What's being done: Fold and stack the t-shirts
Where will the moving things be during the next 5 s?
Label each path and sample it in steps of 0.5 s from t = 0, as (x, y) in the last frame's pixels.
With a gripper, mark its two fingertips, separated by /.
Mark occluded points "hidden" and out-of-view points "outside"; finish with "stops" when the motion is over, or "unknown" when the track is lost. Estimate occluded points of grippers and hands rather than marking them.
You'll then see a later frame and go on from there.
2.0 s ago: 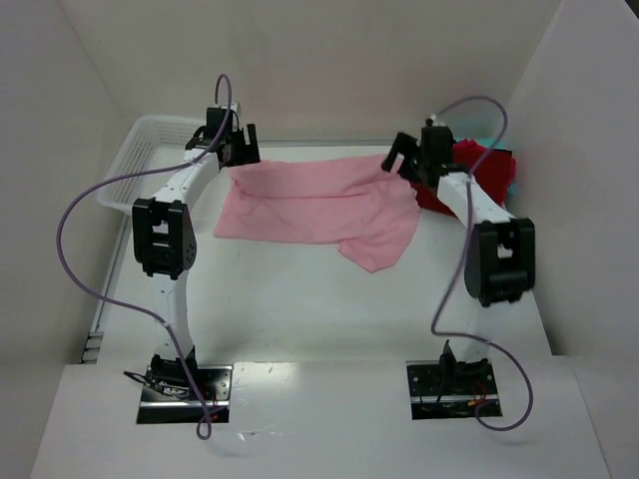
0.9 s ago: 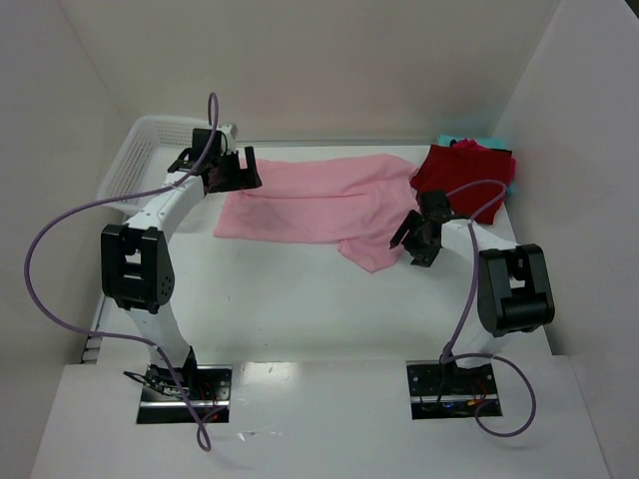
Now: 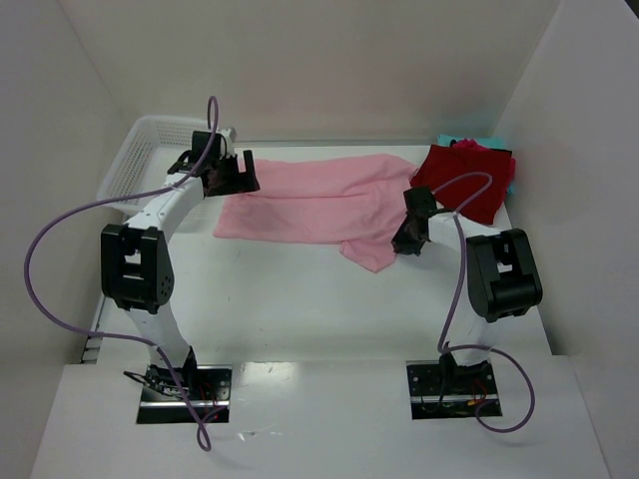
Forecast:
pink t-shirt: (326, 206) (327, 205) (331, 207) (332, 208) (332, 208) (332, 208) (332, 206) (325, 183) (334, 166) (325, 202) (331, 258)
robot's left gripper: (230, 191)/(258, 187) (226, 227)/(254, 222) (222, 234)/(249, 228) (228, 252)/(250, 247) (230, 251)/(250, 247) (233, 252)/(247, 249) (240, 251)/(240, 251) (228, 197)/(228, 197) (196, 142)/(196, 142) (126, 120)/(126, 120) (167, 142)/(167, 142)
robot's right gripper: (397, 250)/(397, 250) (409, 236)/(409, 236) (424, 237)/(424, 237) (424, 237)/(424, 237) (424, 237)/(424, 237) (423, 237)/(423, 237) (423, 237)/(423, 237) (430, 191)/(430, 191) (463, 107)/(463, 107) (520, 91)/(520, 91) (481, 123)/(481, 123)

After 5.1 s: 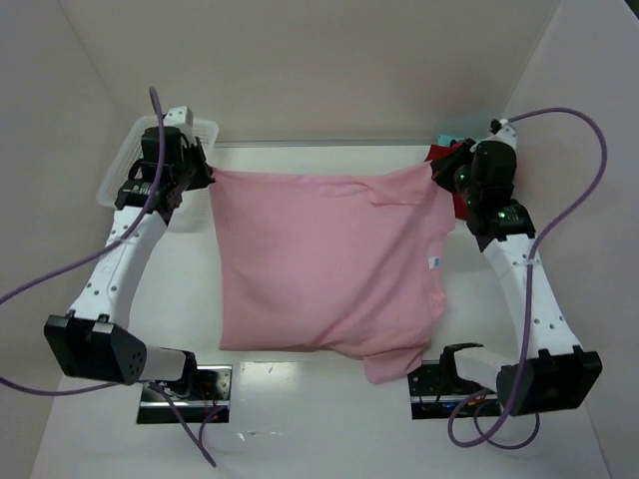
pink t-shirt: (332, 265) (336, 251) (332, 231) (331, 227) (329, 225) stops
robot's left gripper: (210, 169)/(210, 169) (237, 183)/(237, 183) (236, 154)/(236, 154) (236, 157)/(236, 157) (238, 147)/(238, 147) (238, 151)/(238, 151) stops
robot's right gripper: (434, 162)/(434, 162) (410, 177)/(410, 177) (409, 146)/(409, 146) (412, 153)/(412, 153) (410, 151)/(411, 151) (398, 162)/(415, 172) (395, 169)/(410, 177) (395, 167)/(407, 174) (396, 170)/(410, 177) (396, 172)/(400, 174) (399, 163)/(399, 163)

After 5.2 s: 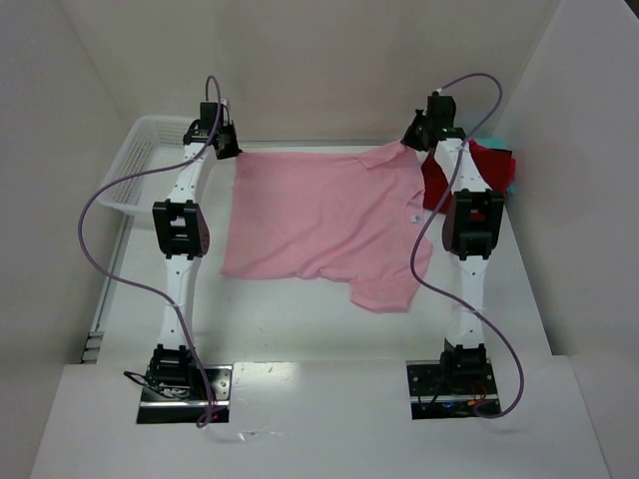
pink t-shirt: (329, 221) (329, 221) (329, 231) (329, 235) (329, 237) (329, 240) (329, 241) (329, 241) (330, 239) stops
robot's left gripper: (236, 154)/(236, 154) (235, 150)/(235, 150) (227, 174)/(227, 174) (228, 190)/(228, 190) (229, 202)/(229, 202) (229, 211)/(229, 211) (218, 195)/(239, 190) (235, 182)/(254, 179) (241, 188)/(249, 187) (247, 191)/(247, 191) (244, 186)/(244, 186)
robot's right gripper: (402, 141)/(402, 141) (404, 147)/(404, 147) (409, 162)/(409, 162) (407, 206)/(407, 206) (406, 219)/(406, 219) (408, 226)/(408, 226) (406, 202)/(425, 214) (402, 187)/(421, 197) (402, 187)/(416, 195) (408, 180)/(410, 181) (400, 175)/(401, 176)

